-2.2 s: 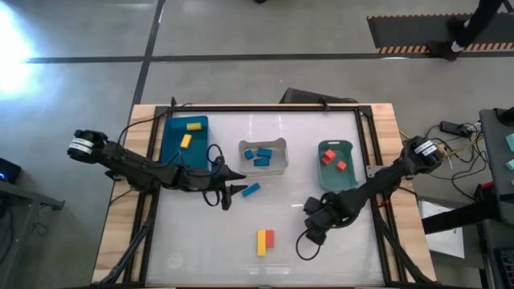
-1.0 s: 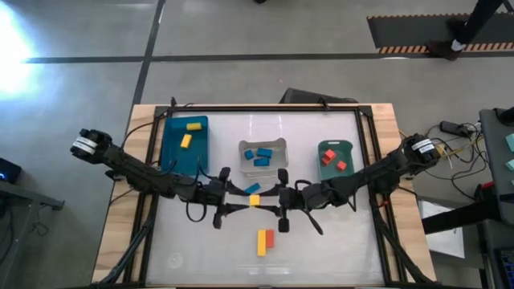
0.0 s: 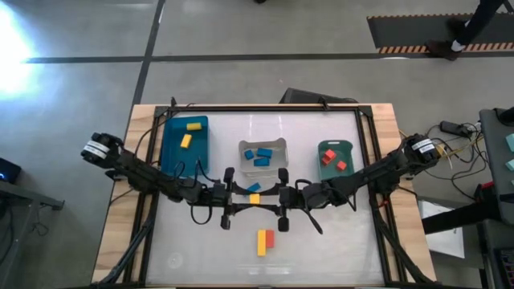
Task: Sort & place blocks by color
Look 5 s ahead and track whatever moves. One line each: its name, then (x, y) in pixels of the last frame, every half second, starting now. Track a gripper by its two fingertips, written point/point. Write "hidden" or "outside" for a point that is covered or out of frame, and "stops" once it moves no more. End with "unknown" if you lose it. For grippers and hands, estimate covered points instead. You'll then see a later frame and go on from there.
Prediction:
small yellow cube: (255, 199) (249, 187) (241, 171) hidden hidden hidden hidden hidden hidden hidden (198, 143)
robot's left gripper: (256, 196)/(256, 203) (256, 191)/(256, 198) (220, 153)/(225, 157) (189, 139)/(193, 143) (196, 141)/(196, 147) (201, 139)/(200, 145) (201, 139)/(201, 146) (200, 139)/(200, 146) (196, 135)/(197, 147) (212, 139)/(215, 149) (238, 171)/(241, 182)
robot's right gripper: (255, 203)/(256, 195) (259, 206)/(259, 190) (276, 192)/(277, 177) (278, 192)/(278, 177) (278, 192)/(279, 177) (278, 193)/(279, 178) (279, 193)/(279, 178) (279, 193)/(279, 178) (279, 193)/(279, 178) (277, 196)/(278, 181) (275, 198)/(276, 184)

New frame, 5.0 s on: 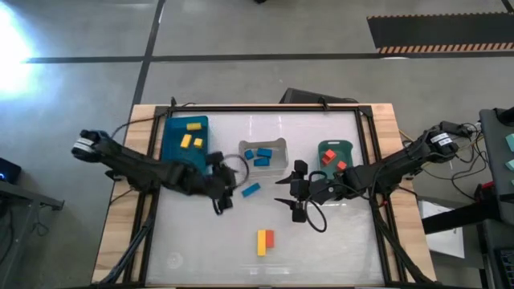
long blue block: (251, 189) (251, 189) (251, 189) (252, 190) (253, 191) (257, 195) (262, 198) stops
robot's left gripper: (238, 171)/(241, 182) (253, 187)/(255, 197) (250, 189)/(253, 199) (248, 187)/(251, 196) (248, 191)/(250, 195) (251, 194)/(252, 199) (259, 197)/(260, 203) stops
robot's right gripper: (275, 198)/(276, 184) (275, 198)/(276, 184) (275, 199)/(276, 184) (275, 199)/(276, 185) (275, 199)/(276, 185) (276, 203)/(276, 190) (275, 203)/(276, 189) (272, 207)/(272, 193) (264, 201)/(265, 186) (264, 197)/(265, 191) (264, 198)/(264, 192)

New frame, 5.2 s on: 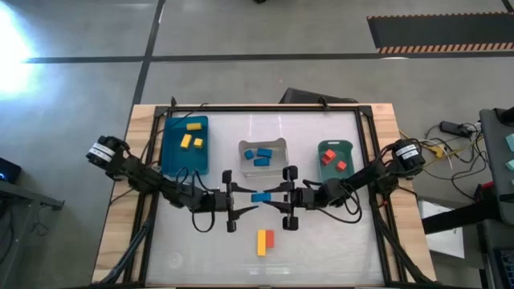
long blue block: (261, 197) hidden hidden hidden hidden hidden (275, 166) stops
robot's left gripper: (257, 193)/(258, 205) (245, 184)/(248, 197) (232, 168)/(236, 182) (222, 159)/(226, 173) (221, 158)/(226, 171) (226, 164)/(231, 177) (230, 169)/(235, 181) (239, 182)/(242, 194) stops
robot's right gripper: (264, 199)/(264, 193) (258, 176)/(259, 170) (262, 147)/(263, 143) (264, 150)/(264, 146) (262, 150)/(264, 142) (260, 180)/(260, 171) (267, 222)/(266, 211) (270, 246)/(268, 234) (272, 239)/(272, 235) (268, 237)/(268, 237) (269, 236)/(269, 236)

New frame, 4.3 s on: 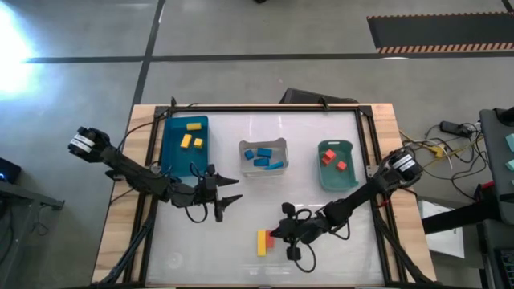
robot's right gripper: (270, 235)/(270, 235) (269, 237)/(269, 237) (277, 233)/(277, 233) (281, 235)/(281, 231) (284, 241)/(275, 230) (283, 239)/(273, 232) (282, 236)/(274, 230) (280, 235)/(276, 231) (289, 204)/(288, 197) (302, 169)/(303, 163) (319, 158)/(320, 153)

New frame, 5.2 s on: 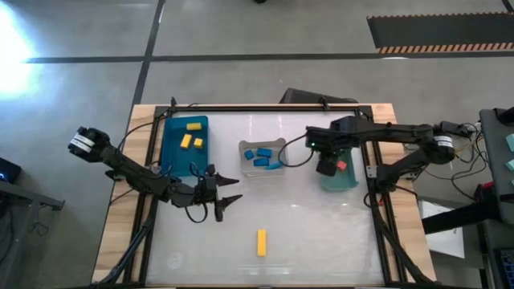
yellow rectangular block: (262, 250) (262, 250) (262, 250) (262, 250) (262, 250) (262, 250) (262, 250) (262, 250) (261, 250) (262, 246) (251, 207)
robot's left gripper: (239, 182)/(242, 195) (239, 182)/(242, 195) (239, 182)/(242, 195) (243, 187)/(244, 200) (252, 211)/(250, 225) (263, 238)/(254, 249) (267, 242)/(256, 250) (270, 243)/(259, 250) (269, 245)/(258, 251) (263, 246)/(261, 248) (253, 217)/(251, 219)
robot's right gripper: (325, 156)/(327, 151) (337, 161)/(340, 157) (337, 164)/(342, 158) (317, 168)/(319, 163) (301, 189)/(302, 186) (298, 190)/(298, 187) (297, 190)/(298, 187) (297, 190)/(297, 187) (297, 190)/(297, 187) (296, 189)/(297, 186) (291, 191)/(291, 187)

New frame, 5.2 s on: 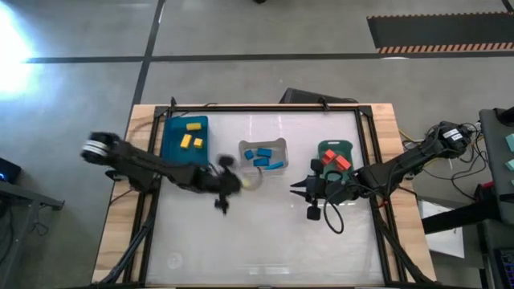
yellow rectangular block: (243, 183) (193, 137) (187, 140) hidden (190, 155) stops
robot's left gripper: (242, 186)/(242, 188) (188, 142)/(190, 143) (182, 150)/(184, 151) (185, 148)/(192, 150) (217, 170)/(218, 179) (206, 167)/(207, 175) (200, 164)/(201, 172) stops
robot's right gripper: (290, 190)/(291, 187) (290, 190)/(290, 186) (290, 190)/(291, 186) (288, 191)/(289, 187) (288, 184)/(288, 181) (302, 166)/(302, 166) (313, 160)/(313, 160) (319, 159)/(319, 159) (325, 161)/(325, 160) (330, 174)/(329, 174) (333, 175)/(333, 174)

